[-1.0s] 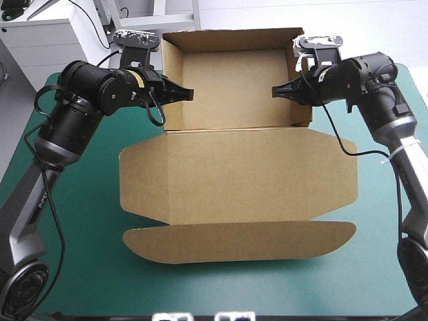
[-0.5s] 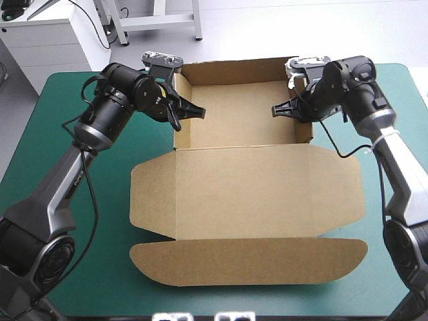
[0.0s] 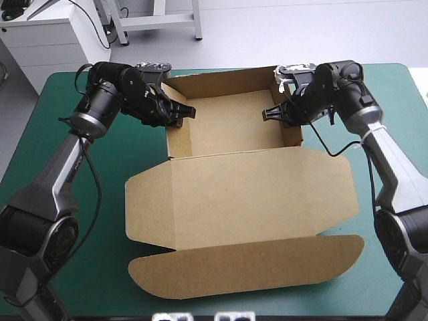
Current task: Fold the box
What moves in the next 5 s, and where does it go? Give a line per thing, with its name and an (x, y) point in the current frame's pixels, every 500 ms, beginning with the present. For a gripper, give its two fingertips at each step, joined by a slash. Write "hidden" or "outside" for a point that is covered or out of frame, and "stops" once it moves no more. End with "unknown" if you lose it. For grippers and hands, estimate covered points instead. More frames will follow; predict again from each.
brown cardboard box: (241, 190) (241, 187) (241, 193) (240, 201) (239, 206) (237, 205) (237, 204) (237, 204) (237, 204) (253, 198) (268, 192)
left gripper: (179, 126)/(175, 126) (175, 124)/(171, 124) (177, 131)/(173, 131) (180, 140)/(176, 140) (188, 144)/(176, 142) (195, 138)/(171, 134) (180, 121)/(155, 117) (136, 132)/(107, 125) (98, 241)/(78, 221) (100, 251)/(82, 232) (103, 259)/(87, 241)
right gripper: (286, 124)/(291, 124) (286, 123)/(291, 123) (285, 132)/(290, 132) (284, 143)/(288, 143) (276, 151)/(289, 149) (267, 148)/(295, 145) (273, 139)/(300, 134) (276, 135)/(303, 130) (271, 136)/(299, 132) (287, 132)/(304, 129) (304, 127)/(309, 126)

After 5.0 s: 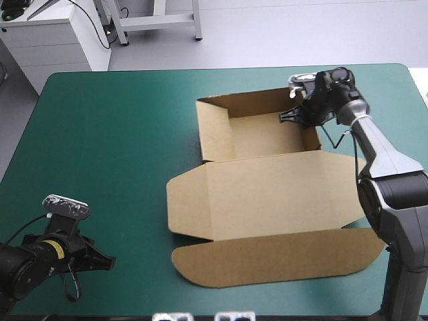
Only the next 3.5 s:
brown cardboard box: (270, 191) (339, 163) (350, 168) stops
left gripper: (104, 259)/(87, 241) (104, 259)/(87, 241) (105, 257)/(88, 239) (106, 254)/(91, 234) (107, 251)/(91, 230) (107, 249)/(91, 228) (111, 250)/(96, 230) (113, 264)/(99, 242)
right gripper: (305, 126)/(310, 126) (398, 117)/(402, 118) (417, 129)/(421, 130) (420, 114)/(426, 118) (411, 99)/(427, 103) (362, 98)/(388, 97) (332, 181)/(346, 160) (333, 266)/(337, 230)

